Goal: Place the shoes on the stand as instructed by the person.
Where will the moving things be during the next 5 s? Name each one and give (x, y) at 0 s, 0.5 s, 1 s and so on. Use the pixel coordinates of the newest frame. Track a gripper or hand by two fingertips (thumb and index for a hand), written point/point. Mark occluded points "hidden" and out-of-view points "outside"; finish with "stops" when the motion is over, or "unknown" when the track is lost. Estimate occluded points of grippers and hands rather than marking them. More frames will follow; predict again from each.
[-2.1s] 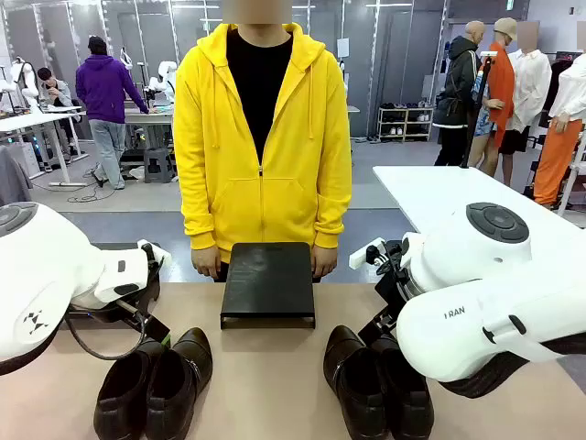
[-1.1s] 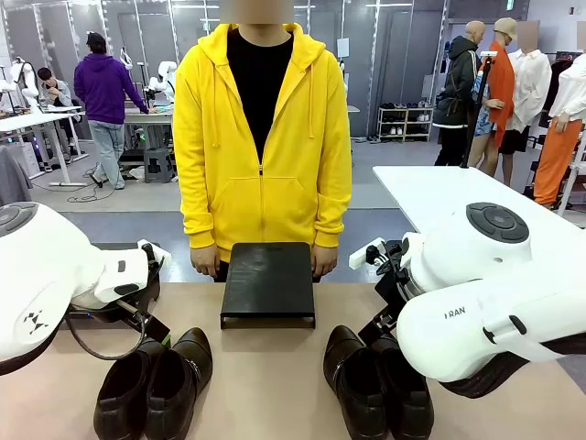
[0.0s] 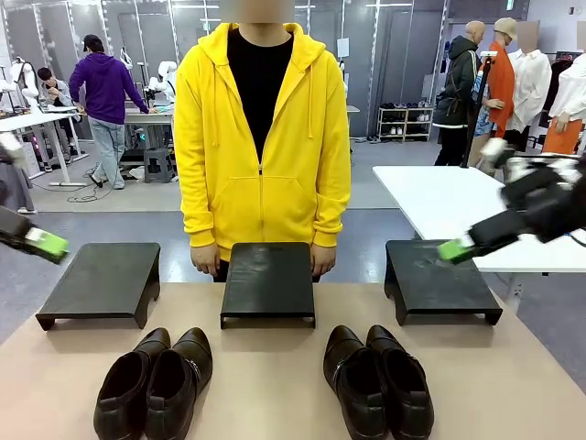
left gripper: (65, 250)/(60, 259) outside outside outside outside outside outside outside outside (103, 286)/(45, 292) (124, 320)/(66, 325)
hand on the left: (218, 269)/(214, 275) (218, 269)/(215, 275) (219, 269)/(215, 276) (187, 241)/(176, 250) (155, 214)/(138, 223) (124, 187)/(99, 197) (137, 225)/(114, 243) (140, 223)/(118, 240) (150, 215)/(128, 233) (156, 211)/(132, 227) (157, 210)/(133, 225)
hand on the right: (312, 269)/(316, 276) (312, 269)/(316, 277) (312, 270)/(316, 278) (312, 271)/(315, 279) (312, 272)/(314, 280) (311, 272)/(313, 280) (317, 264)/(323, 272) (316, 272)/(323, 280) (320, 280)/(326, 286) (329, 280)/(334, 287) (329, 279)/(334, 286)

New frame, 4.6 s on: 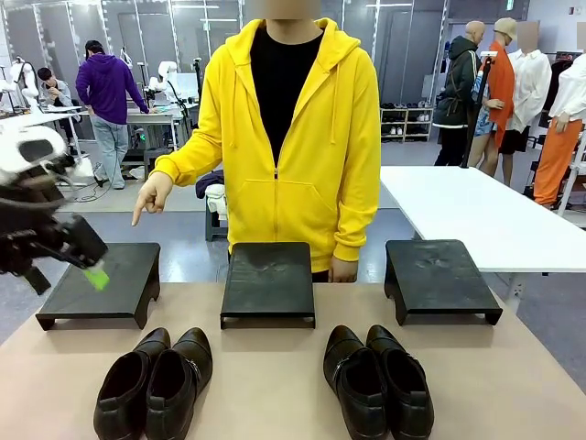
pair of black dress shoes: (153, 386) (153, 386) (153, 386) (153, 386) (152, 386) (150, 386) (138, 360) (119, 317) (115, 317) (102, 305) (94, 280)
left gripper: (103, 286)/(45, 292) (129, 329)/(71, 333) (153, 366)/(96, 368) (166, 383)/(114, 385) (161, 395)/(124, 396) (149, 395)/(133, 395) (133, 369)/(125, 369) (113, 327)/(105, 326) (109, 326)/(101, 325) (96, 315)/(88, 314) (87, 292)/(79, 291)
hand on the left: (157, 210)/(133, 225) (157, 209)/(133, 225) (156, 209)/(133, 224) (156, 208)/(132, 224) (156, 209)/(132, 224) (156, 208)/(133, 224) (157, 206)/(133, 222) (157, 203)/(133, 220) (157, 200)/(134, 217) (157, 199)/(134, 214) (157, 195)/(133, 209)

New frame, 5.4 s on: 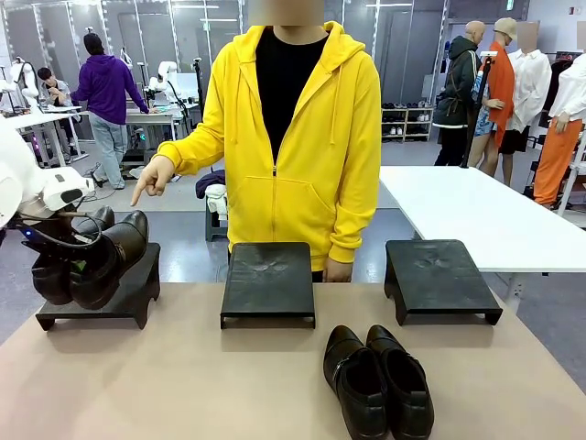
pair of black dress shoes: (90, 258) (94, 257) (100, 266) (101, 269) stops
left gripper: (81, 271)/(73, 270) (86, 270)/(79, 269) (92, 278)/(85, 277) (101, 273)/(78, 273) (107, 269)/(71, 268) (106, 265)/(67, 263) (107, 265)/(67, 264) (106, 263)/(66, 262) (57, 229)/(20, 248) outside outside
hand on the left: (157, 192)/(132, 205) (154, 190)/(128, 202) (156, 192)/(129, 206) (157, 194)/(131, 207) (170, 204)/(148, 215) (230, 252)/(224, 255) (229, 263)/(225, 269) (230, 267)/(226, 273) stops

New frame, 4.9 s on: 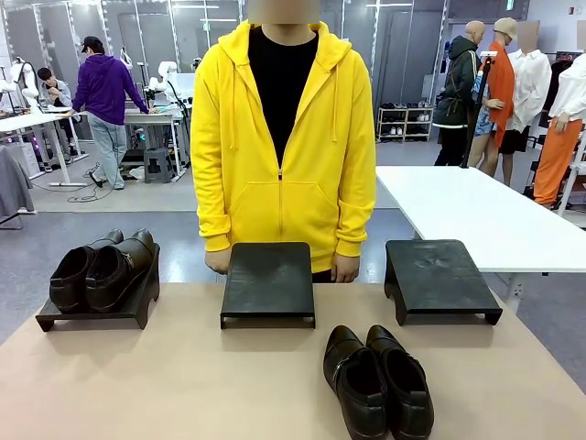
right gripper: outside outside outside outside outside outside (451, 269)/(496, 280) (415, 319)/(462, 321) (378, 368)/(428, 362) (365, 389)/(417, 383) (365, 401)/(406, 397)
hand on the left: (228, 268)/(224, 274) (228, 269)/(224, 275) (183, 216)/(178, 226) (190, 147)/(178, 153) (251, 214)/(251, 239) (251, 210)/(247, 236) (252, 207)/(245, 233) (256, 205)/(247, 232) stops
hand on the right: (333, 276)/(338, 283) (332, 276)/(337, 282) (324, 272)/(329, 280) (312, 269)/(316, 276) (314, 270)/(320, 278) (317, 272)/(323, 280) (321, 274)/(327, 282) (330, 275)/(335, 282) (338, 275)/(343, 282) (336, 274)/(341, 282) (335, 273)/(338, 282)

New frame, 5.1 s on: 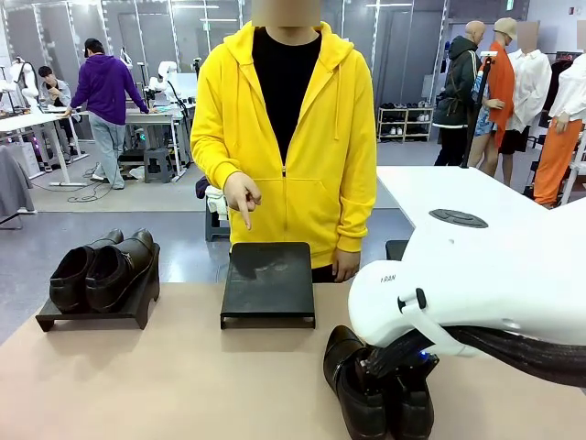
pair of black dress shoes: (379, 384) (378, 385) (376, 386) (365, 354) (341, 304) (295, 260) (272, 248) (271, 254) (275, 261) stops
right gripper: (365, 402)/(404, 399) (371, 402)/(398, 399) (378, 402)/(392, 400) (370, 368)/(379, 367) (346, 313)/(354, 312) (293, 266)/(301, 266) (269, 252)/(276, 252) (268, 259)/(275, 259) (271, 267)/(279, 267) (267, 270)/(284, 270) (256, 266)/(295, 266)
hand on the left: (259, 203)/(249, 229) (259, 203)/(249, 229) (259, 203)/(248, 229) (260, 201)/(247, 228) (261, 198)/(247, 224) (263, 188)/(249, 214) (251, 177)/(242, 201) (249, 182)/(243, 206) (251, 187)/(248, 212) stops
hand on the right: (334, 273)/(338, 281) (334, 273)/(337, 281) (333, 272)/(336, 281) (337, 272)/(340, 280) (343, 272)/(348, 280) (353, 274)/(356, 282) (337, 272)/(340, 279) (327, 268)/(330, 275) stops

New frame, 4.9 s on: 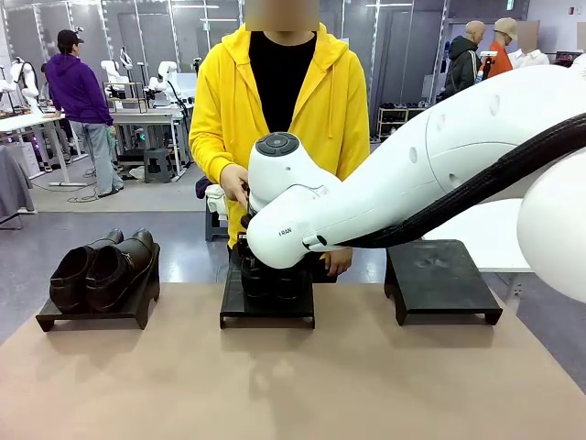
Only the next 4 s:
right gripper: (256, 267)/(294, 267) (256, 263)/(297, 263) (256, 263)/(297, 263) (255, 261)/(296, 262) (288, 248)/(327, 259) (379, 227)/(406, 259) (470, 205)/(486, 258) (578, 225)/(584, 275) outside
hand on the left: (254, 189)/(249, 214) (241, 195)/(233, 218) (226, 227)/(220, 239) (226, 254)/(221, 260) (229, 256)/(226, 262) (230, 258)/(226, 264) (231, 259)/(227, 267) stops

